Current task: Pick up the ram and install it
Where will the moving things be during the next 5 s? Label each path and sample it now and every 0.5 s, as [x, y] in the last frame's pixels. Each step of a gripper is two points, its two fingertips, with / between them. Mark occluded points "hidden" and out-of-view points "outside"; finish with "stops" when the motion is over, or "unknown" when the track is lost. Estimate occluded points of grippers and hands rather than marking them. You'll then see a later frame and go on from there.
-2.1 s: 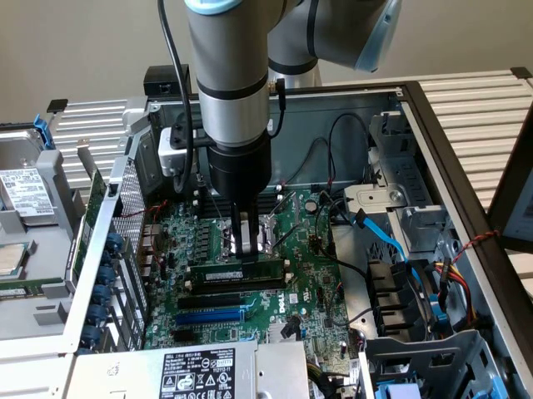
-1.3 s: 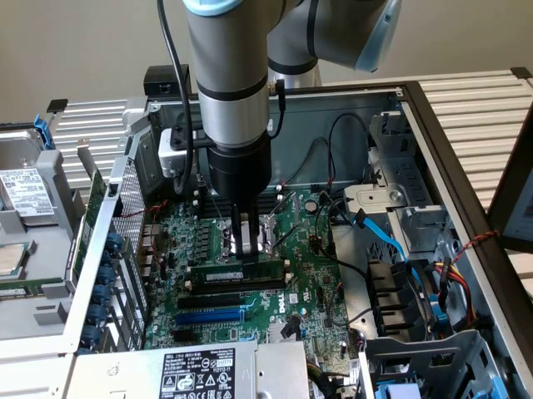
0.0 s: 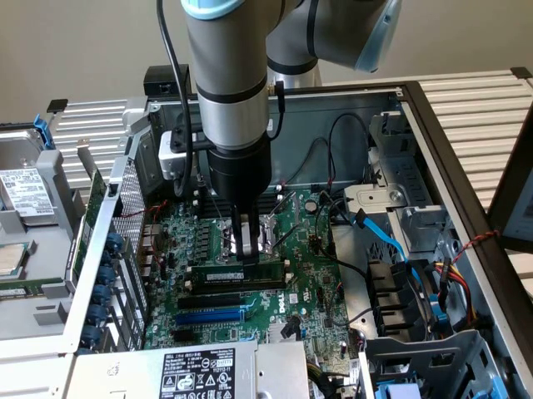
green RAM stick: [238, 273] [238, 273] [238, 273] [238, 273] [238, 273] [237, 270] [236, 263] stops
black robot gripper: [251, 277]/[250, 273] [251, 277]/[250, 273] [251, 277]/[250, 273] [251, 277]/[250, 273] [251, 277]/[250, 273] [250, 273]/[249, 270] [249, 268]/[248, 264] stops

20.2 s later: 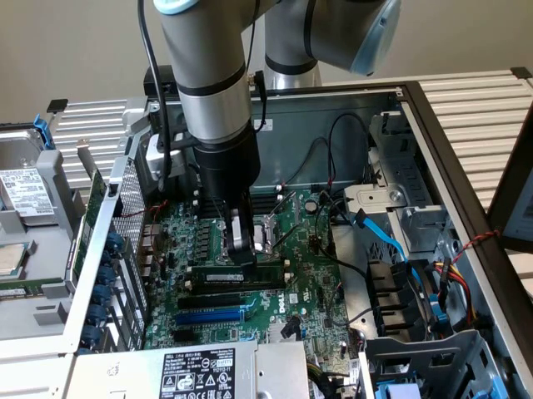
black robot gripper: [250, 279]/[249, 271] [249, 277]/[248, 267] [249, 273]/[248, 262] [248, 268]/[247, 257] [248, 265]/[247, 254] [246, 265]/[245, 254] [242, 265]/[241, 254] [241, 261]/[241, 250] stops

